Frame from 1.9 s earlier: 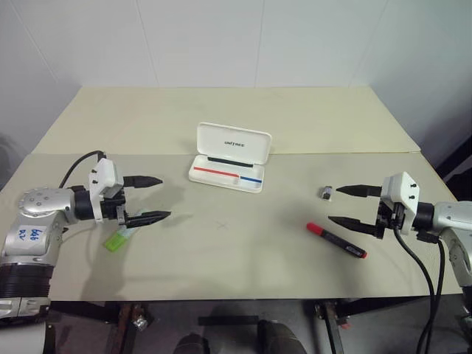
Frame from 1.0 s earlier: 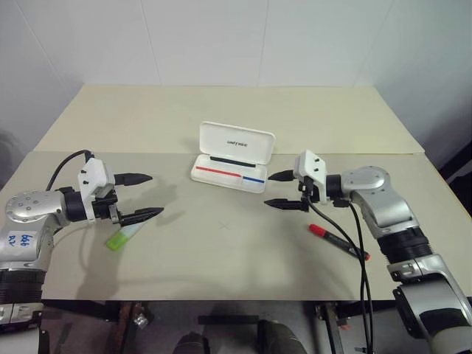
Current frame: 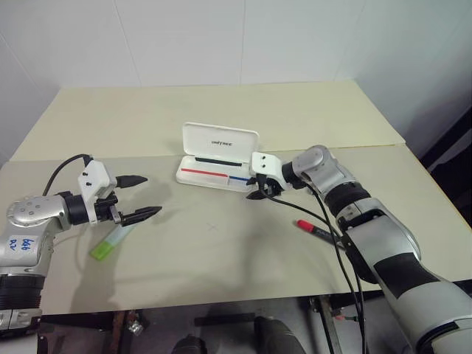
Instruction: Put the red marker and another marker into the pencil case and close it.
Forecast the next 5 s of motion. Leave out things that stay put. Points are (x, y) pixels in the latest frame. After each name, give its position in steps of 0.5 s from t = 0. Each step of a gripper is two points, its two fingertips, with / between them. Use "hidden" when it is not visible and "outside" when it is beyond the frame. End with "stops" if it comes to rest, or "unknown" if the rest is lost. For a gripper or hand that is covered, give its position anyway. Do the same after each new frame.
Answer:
white pencil case: (218, 157) (216, 157) (216, 155) (233, 161) (241, 196) (238, 206) (229, 202) (229, 205) (229, 207) (233, 207) (234, 207)
red and black marker: (327, 237) (325, 236) (323, 235) (326, 236) (328, 237) (328, 237) (327, 236) (330, 237) (332, 237) (335, 239) (337, 240)
green highlighter: (114, 239) (111, 240) (108, 242) (111, 240) (116, 237) (115, 237) (115, 237) (118, 235) (120, 234) (125, 231) (126, 230)
small grey eraser: hidden hidden hidden (314, 187) (316, 188) (316, 188) (316, 188) (319, 189) (321, 190) (325, 191) (326, 192)
left gripper: (147, 179)/(162, 207) (146, 181)/(161, 209) (144, 181)/(161, 210) (149, 182)/(165, 210) (159, 184)/(173, 212) (160, 185)/(174, 212) (160, 185)/(174, 212) (162, 186)/(175, 213) (164, 186)/(177, 213) (169, 188)/(179, 217) (172, 189)/(181, 219)
right gripper: (246, 183)/(246, 197) (237, 182)/(237, 195) (239, 184)/(239, 192) (259, 193)/(258, 199) (271, 228)/(271, 235) (271, 235)/(271, 242) (262, 233)/(262, 240) (264, 230)/(266, 241) (265, 234)/(268, 249) (302, 212)/(302, 243) (328, 213)/(325, 241)

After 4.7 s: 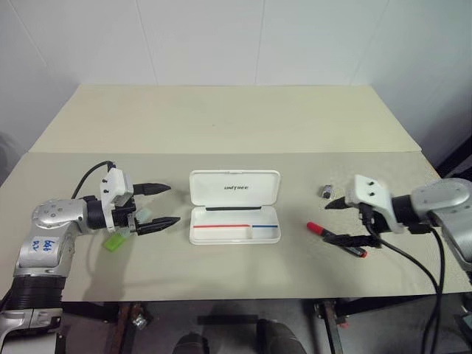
red and black marker: (337, 240) (336, 239) (335, 239) (336, 234) (334, 229) (286, 210) (252, 214) (236, 213) (232, 212) stops
left gripper: (171, 188)/(181, 218) (173, 189)/(182, 219) (174, 190)/(182, 220) (175, 191)/(183, 221) (174, 189)/(183, 220) (161, 191)/(169, 223) (158, 198)/(167, 230) (158, 199)/(167, 231) (160, 198)/(169, 231) (134, 206)/(149, 235) (98, 217)/(123, 238)
right gripper: (324, 208)/(322, 240) (331, 216)/(326, 242) (337, 224)/(330, 244) (337, 231)/(333, 239) (334, 226)/(330, 234) (285, 206)/(284, 216) (252, 209)/(252, 218) (235, 206)/(236, 222) (225, 202)/(229, 234) (258, 212)/(263, 248) (287, 206)/(290, 242)

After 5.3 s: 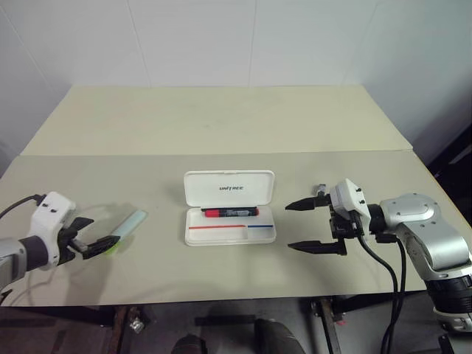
green highlighter: (122, 232) (125, 231) (127, 230) (128, 231) (131, 227) (158, 222) (192, 221) (213, 223) (219, 227) (219, 229) (220, 232)
left gripper: (94, 221)/(121, 237) (109, 221)/(133, 236) (123, 222)/(146, 235) (126, 224)/(140, 232) (131, 218)/(141, 227) (163, 212)/(169, 225) (197, 211)/(201, 226) (218, 213)/(220, 229) (224, 216)/(226, 235) (227, 214)/(228, 239) (230, 212)/(230, 243)
right gripper: (285, 208)/(288, 246) (285, 197)/(286, 236) (285, 187)/(284, 227) (285, 184)/(284, 224) (288, 184)/(285, 222) (290, 188)/(288, 226) (294, 191)/(289, 227) (295, 192)/(288, 228) (295, 191)/(286, 226) (295, 189)/(284, 223) (294, 187)/(282, 219)

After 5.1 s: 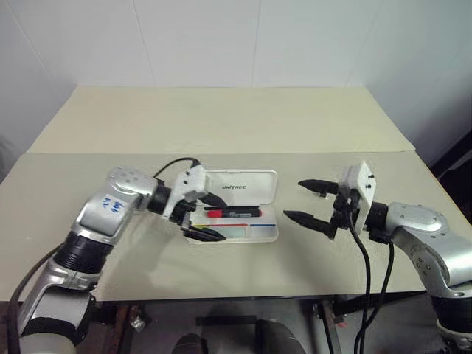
small grey eraser: (324, 192) (327, 192) (326, 192) (324, 191) (320, 189) (319, 189) (324, 155) (294, 206) (270, 216) (261, 223) (259, 226)
left gripper: (227, 206)/(226, 239) (197, 198)/(197, 231) (200, 205)/(202, 238) (195, 210)/(198, 243) (193, 210)/(197, 243) (191, 210)/(196, 243) (187, 207)/(191, 242) (175, 207)/(176, 244) (172, 213)/(172, 250) stops
right gripper: (298, 183)/(283, 212) (322, 177)/(302, 190) (310, 177)/(307, 182) (312, 182)/(310, 188) (314, 184)/(312, 190) (316, 185)/(315, 191) (323, 156)/(320, 161) (296, 204)/(295, 215) (273, 212)/(272, 221) (264, 218)/(263, 227) (267, 216)/(267, 231)

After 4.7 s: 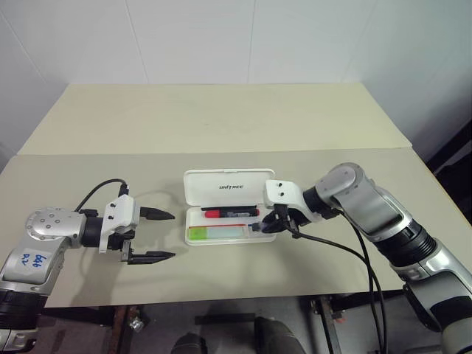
white pencil case: (230, 206) (231, 205) (231, 204) (232, 204) (233, 204) (233, 204) (235, 209) (238, 218) stops
small grey eraser: (257, 226) (260, 226) (263, 226) (266, 226) (267, 226) (267, 226) (267, 226) (268, 226) hidden hidden hidden
left gripper: (176, 218)/(176, 254) (172, 211)/(174, 248) (169, 205)/(172, 241) (165, 201)/(169, 232) (159, 197)/(161, 209) (172, 181)/(172, 183) (197, 178)/(198, 181) (208, 201)/(209, 204) (217, 219)/(218, 222) (203, 204)/(204, 208) (174, 181)/(180, 203)
right gripper: (262, 222)/(261, 231) (271, 212)/(272, 231) (280, 202)/(282, 231) (288, 192)/(292, 229) (292, 183)/(294, 220) (289, 180)/(288, 215) (285, 177)/(281, 210) (283, 178)/(277, 211) (281, 179)/(273, 212) (284, 180)/(276, 213) (297, 182)/(290, 215)

